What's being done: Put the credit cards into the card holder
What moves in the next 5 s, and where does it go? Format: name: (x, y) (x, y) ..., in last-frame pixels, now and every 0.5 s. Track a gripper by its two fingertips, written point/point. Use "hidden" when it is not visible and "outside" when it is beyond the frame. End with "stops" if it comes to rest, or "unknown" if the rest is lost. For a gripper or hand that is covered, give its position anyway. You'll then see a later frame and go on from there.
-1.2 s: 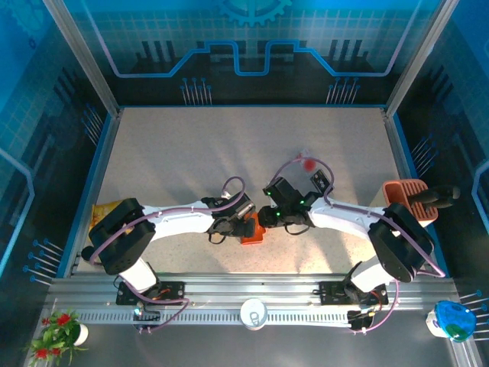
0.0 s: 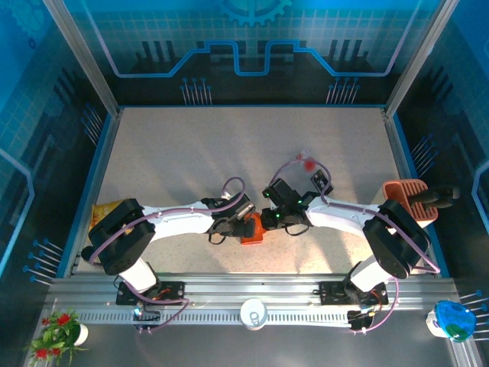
robot's right gripper: (264, 223)/(268, 222) (266, 222)/(267, 222) (261, 221)/(262, 221) (258, 222)/(258, 222) (257, 223)/(258, 223) (257, 224)/(258, 224) (258, 225)/(258, 224) stops

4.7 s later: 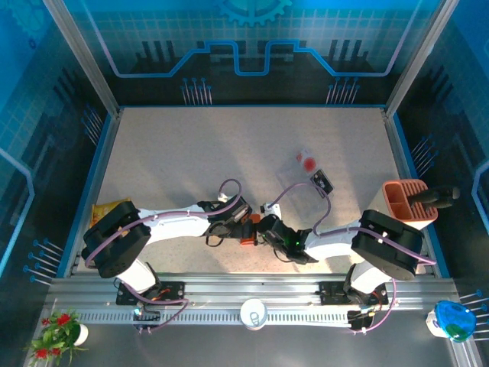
clear acrylic card stand: (303, 185) (303, 185) (303, 185) (303, 185) (299, 176) (296, 166) (294, 160) stops
black card: (322, 183) (322, 183) (322, 183) (321, 183) (316, 175) (311, 166) (307, 159) stops
pale card with red circle: (306, 161) (306, 161) (306, 161) (306, 161) (304, 154) (302, 145) (301, 138) stops
robot's left gripper: (219, 229)/(245, 230) (219, 228)/(245, 230) (214, 215)/(240, 219) (216, 199)/(244, 202) (208, 205)/(235, 207) (204, 209)/(231, 209) (192, 203)/(220, 200) (145, 175)/(175, 169) (143, 173)/(171, 169) (156, 175)/(183, 174) (156, 171)/(182, 170)
robot's right gripper: (257, 227)/(257, 227) (257, 230)/(267, 229) (280, 209)/(295, 211) (293, 216)/(313, 220) (286, 207)/(305, 211) (272, 185)/(290, 187) (277, 189)/(298, 189) (298, 181)/(324, 179) (316, 171)/(344, 169) (328, 172)/(357, 172) (315, 179)/(340, 176)

